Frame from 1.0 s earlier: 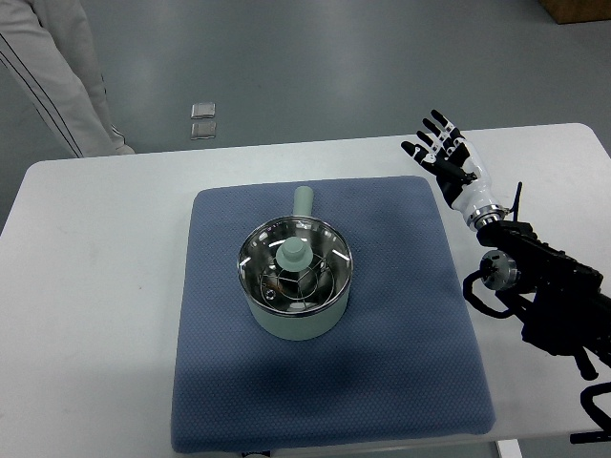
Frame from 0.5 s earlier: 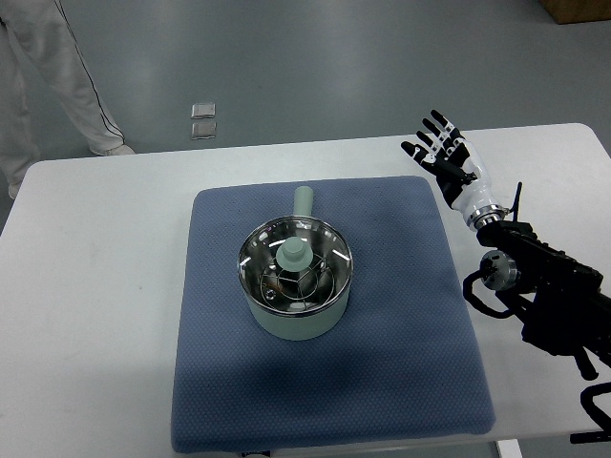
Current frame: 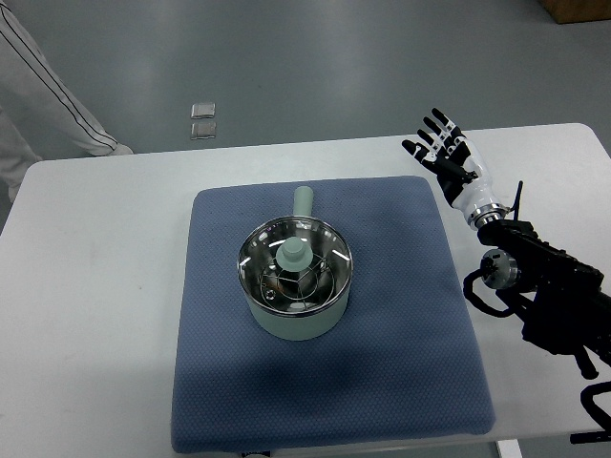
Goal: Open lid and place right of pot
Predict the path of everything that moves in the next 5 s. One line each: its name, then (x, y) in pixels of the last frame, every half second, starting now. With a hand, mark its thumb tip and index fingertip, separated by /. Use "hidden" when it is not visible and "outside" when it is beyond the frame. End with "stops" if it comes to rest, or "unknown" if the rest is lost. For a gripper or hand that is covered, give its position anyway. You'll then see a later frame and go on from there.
white and black robot hand: (404, 143)/(419, 132) (389, 132)/(405, 112) (373, 120)/(391, 92) (338, 145)/(298, 79) (314, 195)/(222, 155) (327, 243)/(240, 232) (334, 249)/(254, 236) (340, 255)/(268, 241) (341, 256)/(273, 247) (336, 253)/(277, 252) (326, 252)/(283, 257)

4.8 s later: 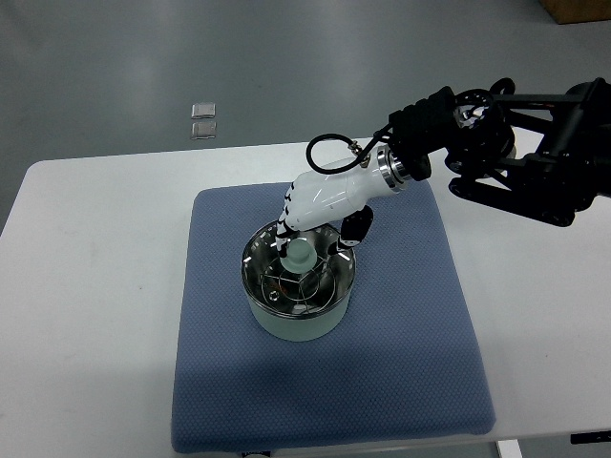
glass lid with green knob: (299, 266) (299, 268) (299, 269) (298, 261) (322, 232) (362, 191) (398, 204) (398, 233) (395, 251) (392, 256) (392, 256)
white and black robot hand: (329, 251)/(283, 256) (321, 253)/(284, 260) (312, 255)/(285, 263) (309, 245)/(283, 254) (334, 217)/(309, 223) (376, 178)/(351, 178) (411, 192)/(388, 191) (411, 223)/(388, 221) (407, 242)/(383, 239) (406, 245)/(363, 224) (385, 211)/(354, 165)

